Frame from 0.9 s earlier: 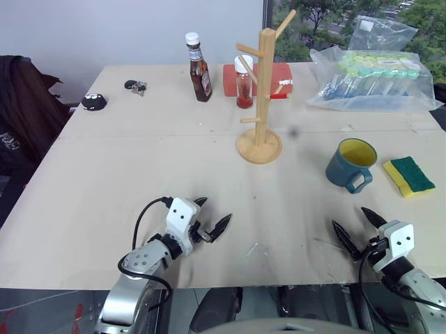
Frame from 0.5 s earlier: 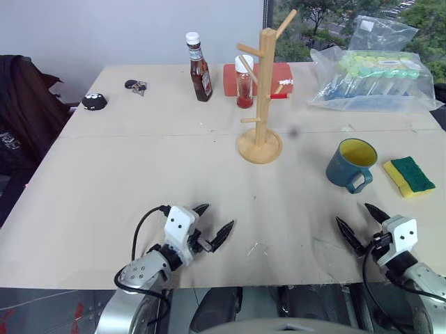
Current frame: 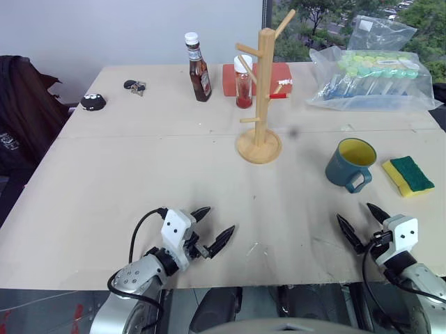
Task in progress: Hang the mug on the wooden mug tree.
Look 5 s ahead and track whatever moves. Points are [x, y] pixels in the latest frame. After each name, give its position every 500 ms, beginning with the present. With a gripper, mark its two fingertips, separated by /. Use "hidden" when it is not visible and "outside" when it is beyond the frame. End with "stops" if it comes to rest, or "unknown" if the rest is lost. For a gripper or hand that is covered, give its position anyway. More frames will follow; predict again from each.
teal mug with yellow interior: [351, 164] [351, 164] [351, 164] [350, 166] [349, 168] [334, 160] [321, 126] [310, 116] [290, 116] [267, 119] [270, 120]
left gripper: [211, 207]/[236, 225] [233, 189]/[252, 220] [235, 182]/[251, 218] [235, 178]/[252, 215] [235, 175]/[253, 212] [234, 172]/[254, 208] [216, 150]/[247, 175] [202, 134]/[240, 158] [194, 122]/[235, 142] [194, 120]/[234, 140] [200, 138]/[237, 159]
right gripper: [337, 214]/[367, 202] [348, 184]/[387, 184] [347, 181]/[381, 185] [353, 179]/[378, 181] [362, 178]/[377, 175] [351, 165]/[358, 162] [336, 115]/[338, 110] [319, 99]/[321, 91] [296, 98]/[298, 90] [280, 99]/[277, 85] [297, 115]/[312, 84]

